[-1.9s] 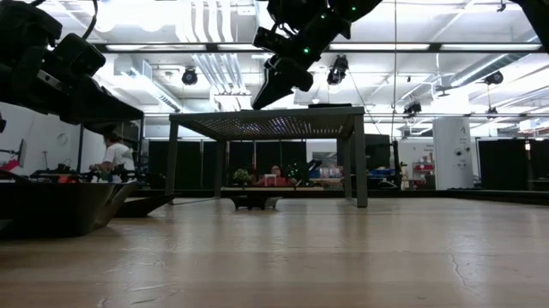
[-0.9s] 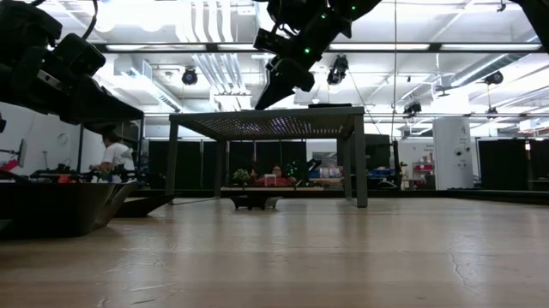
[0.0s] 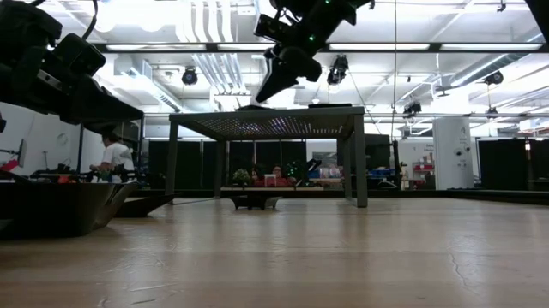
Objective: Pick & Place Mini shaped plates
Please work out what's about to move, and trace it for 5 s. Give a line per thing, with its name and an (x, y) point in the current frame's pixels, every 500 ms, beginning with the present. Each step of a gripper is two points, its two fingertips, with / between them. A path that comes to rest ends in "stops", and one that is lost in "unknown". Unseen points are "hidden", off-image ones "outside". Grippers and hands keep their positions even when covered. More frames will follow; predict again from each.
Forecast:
black star-shaped mini plate: (255, 203) (255, 203) (255, 203) (255, 203) (255, 203) (255, 203) (255, 203) (255, 203) (255, 203) (249, 193) (249, 203)
robot's right gripper: (257, 100)/(257, 100) (253, 95)/(253, 95) (246, 83)/(245, 83) (246, 97)/(244, 99) (251, 144)/(250, 142) (249, 147)/(250, 144) (237, 183)/(239, 176) (242, 199)/(247, 190) (248, 203)/(251, 198) (247, 207)/(247, 207) (240, 186)/(240, 186)

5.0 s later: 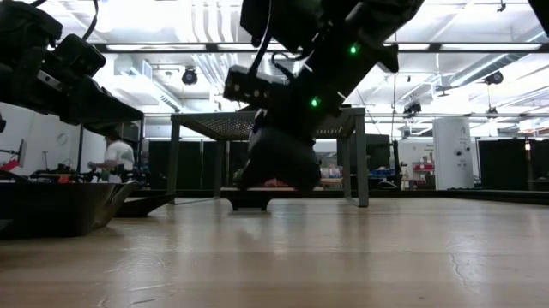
black star-shaped mini plate: (249, 203) (249, 203) (249, 203) (247, 192) (242, 140) (249, 98) (254, 89) (257, 92) (256, 90) (257, 107) (256, 109)
robot's right gripper: (240, 186)/(240, 186) (242, 193)/(245, 182) (245, 202)/(247, 192) (246, 206)/(246, 206) (234, 127)/(234, 127) (248, 76)/(248, 76) (261, 91)/(261, 91) (263, 94)/(263, 94) (261, 91)/(261, 91) (262, 104)/(259, 99) (263, 92)/(261, 88)

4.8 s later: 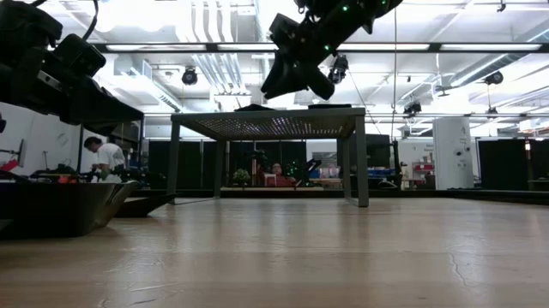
robot's left gripper: (136, 121)/(136, 121) (137, 121)/(136, 121) (137, 121)/(136, 121) (137, 121)/(137, 121) (136, 121)/(136, 121) (137, 121)/(136, 121) (149, 72)/(149, 72) (152, 70)/(152, 69) (162, 82)/(162, 76) (143, 124)/(143, 116) (115, 139)/(115, 135)
robot's right gripper: (265, 97)/(261, 91) (279, 91)/(278, 91) (292, 24)/(292, 24) (342, 11)/(342, 11) (388, 9)/(388, 9) (398, 26)/(398, 26) (399, 45)/(399, 45) (399, 46)/(399, 46) (399, 45)/(399, 45) (407, 44)/(407, 44) (421, 24)/(420, 24)

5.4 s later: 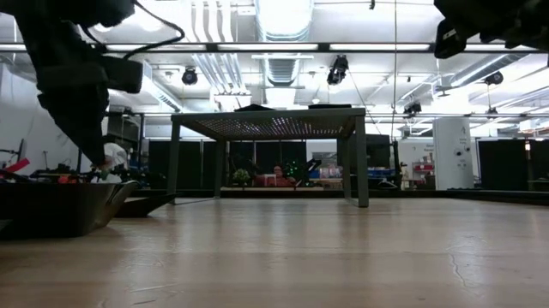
black square mini bowl: hidden hidden hidden (124, 147) (198, 66) (249, 44) (288, 40) (305, 65) (322, 89) (323, 93) (326, 104)
robot's left gripper: (106, 159)/(106, 158) (96, 180)/(95, 183) (92, 188)/(92, 189) (121, 137)/(121, 137) (196, 51)/(196, 51) (249, 14)/(249, 14) (285, 29)/(285, 29) (312, 47)/(312, 47) (322, 79)/(322, 79) (324, 81)/(325, 81) (324, 81)/(327, 81)

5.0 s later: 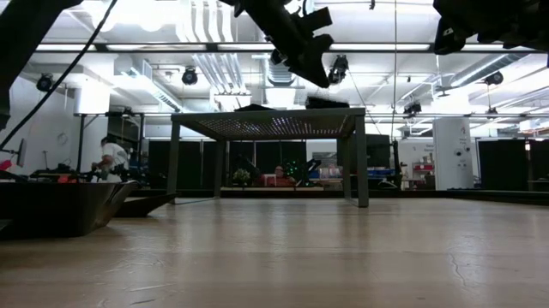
shallow black plate: (136, 206) (136, 206) (136, 206) (136, 206) (136, 206) (136, 206) (142, 205) (162, 187) (221, 131) (277, 74) (286, 76)
robot's left gripper: (324, 81)/(327, 81) (313, 77)/(319, 77) (281, 71)/(283, 68) (203, 119)/(200, 120) (158, 178)/(150, 184) (152, 195)/(145, 201) (158, 198)/(158, 198) (179, 168)/(179, 168) (239, 103)/(239, 103) (284, 54)/(284, 54) (307, 55)/(307, 55)

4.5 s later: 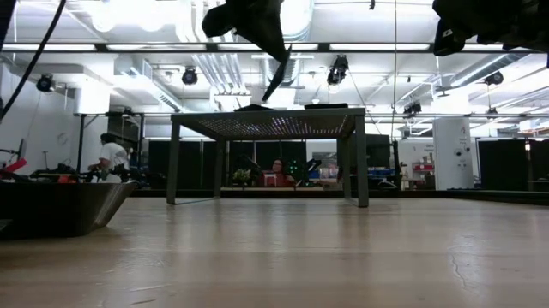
shallow black plate: (277, 74) (286, 76) (294, 78) (302, 82) (308, 90) (315, 98) (314, 99) (312, 103) (309, 110) stops
robot's left gripper: (284, 54)/(284, 54) (307, 55)/(307, 55) (307, 64)/(307, 64) (309, 67)/(309, 67) (320, 66)/(320, 66) (325, 82)/(325, 82) (323, 82)/(323, 82) (321, 85)/(321, 85) (316, 86)/(324, 85) (292, 77)/(300, 76) (244, 46)/(245, 39)

